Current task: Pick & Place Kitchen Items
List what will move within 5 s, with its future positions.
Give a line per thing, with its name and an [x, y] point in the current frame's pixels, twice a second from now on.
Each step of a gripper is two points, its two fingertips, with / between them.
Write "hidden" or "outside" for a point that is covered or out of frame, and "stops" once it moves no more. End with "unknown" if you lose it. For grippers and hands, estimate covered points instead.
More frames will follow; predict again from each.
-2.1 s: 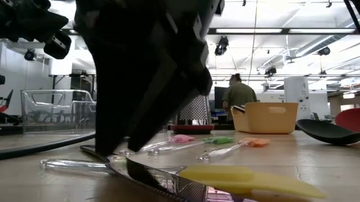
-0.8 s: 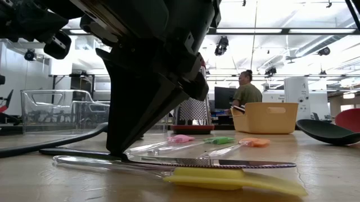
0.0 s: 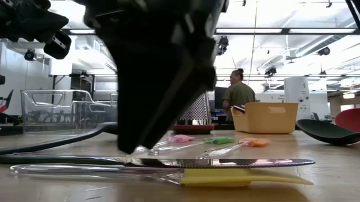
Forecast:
serrated table knife: [155, 162] [155, 162] [151, 160] [146, 158] [145, 147] [145, 133] [162, 69] [192, 12] hidden hidden [237, 14]
yellow basting brush with clear handle: [163, 175] [163, 175] [157, 173] [156, 168] [155, 166] stops
robot's right gripper: [130, 147]/[149, 144] [164, 152]/[180, 143] [177, 186]/[188, 167] [184, 186]/[187, 178] [175, 171]/[178, 165] [185, 137]/[187, 134] [199, 70]/[200, 73] [215, 13]/[216, 19] outside outside [238, 15]/[243, 17]

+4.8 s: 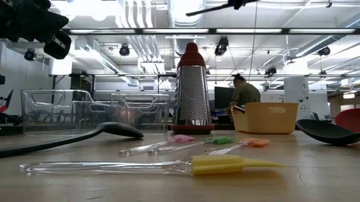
serrated table knife: [227, 6] [258, 32] [260, 64] [258, 91] [257, 106] [256, 113] stops
robot's right gripper: [231, 7]/[236, 9] [260, 34]/[265, 34] [261, 62]/[266, 62] [258, 94]/[264, 94] [258, 105]/[263, 105] [257, 106]/[265, 106] [254, 83]/[255, 83] [251, 54]/[251, 54] [253, 26]/[253, 26] [315, 45]/[315, 46] outside

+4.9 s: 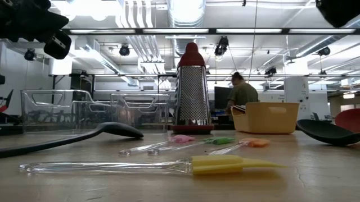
red serving spoon: [350, 121] [350, 121] [350, 121] [345, 120] [338, 120] [331, 120] [321, 93] [309, 55] [295, 26] [279, 18] [252, 14]
black serving spoon: [333, 133] [333, 133] [333, 133] [330, 134] [324, 135] [319, 136] stops
robot's left gripper: [66, 29]/[66, 28] [66, 29]/[66, 28] [66, 29]/[66, 28] [66, 29]/[66, 28] [66, 29]/[66, 28] [66, 29]/[66, 28] [66, 29]/[66, 28] [66, 29]/[66, 28] [77, 22]/[77, 21] outside [107, 10]/outside
robot's right gripper: outside outside outside outside outside outside outside outside [323, 39]/[324, 41] [283, 26]/[285, 29] [243, 18]/[245, 21]

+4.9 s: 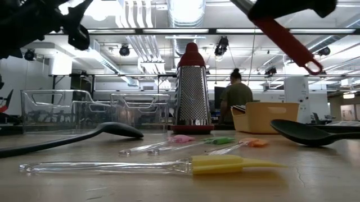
red serving spoon: [258, 15] [228, 9] [214, 5] [210, 5] [206, 7] [202, 10] [170, 17] [151, 33] [140, 51] [143, 72] [146, 94]
robot's left gripper: [103, 9]/outside [129, 2]/outside outside outside outside outside [168, 6]/[169, 2] [138, 28]/[141, 27] [137, 61]/[140, 60] [139, 85]/[142, 84] [139, 97]/[142, 96]
robot's right gripper: [250, 20]/[252, 22] [218, 10]/[221, 13] outside outside outside outside/[196, 2] outside/[207, 8] outside/[220, 11] [219, 13]/[226, 22] [226, 29]/[231, 33] [228, 33]/[231, 36]

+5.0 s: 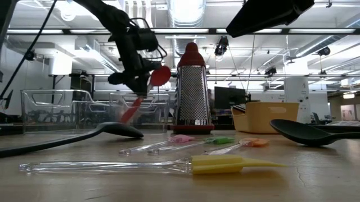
red serving spoon: [146, 94] [148, 104] [150, 114] stops
black serving spoon: [319, 135] [319, 135] [319, 135] [319, 135] [319, 135] [319, 135] [323, 135] [318, 131] [297, 52] [274, 23] [251, 11]
robot's left gripper: [139, 97]/[142, 96] [139, 102]/[143, 101] [139, 97]/[146, 95] [154, 62]/[159, 57] [165, 11]/outside outside outside outside outside outside [219, 0]/outside
robot's right gripper: [228, 33]/[231, 36] [229, 34]/[231, 36] [228, 34]/[232, 37] [252, 52]/[254, 60] [314, 92]/[318, 98] [346, 115]/[352, 118] outside [358, 152]/[359, 150] [281, 66]/[283, 70] outside outside

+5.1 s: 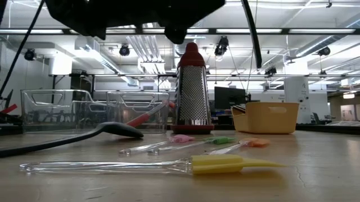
black serving spoon: [246, 8] [241, 7] [236, 8] [235, 11] [234, 12] [216, 14] [166, 27] [144, 56] [142, 81] [144, 95] [144, 109]
robot's left gripper: [226, 4]/outside [239, 2]/outside [238, 7]/outside [239, 9]/[240, 2] [238, 10]/[240, 2] [221, 15]/[223, 8] [168, 41]/[172, 37] [140, 71]/[144, 69] [138, 95]/[143, 94] [133, 110]/[138, 109] [130, 113]/[137, 111]

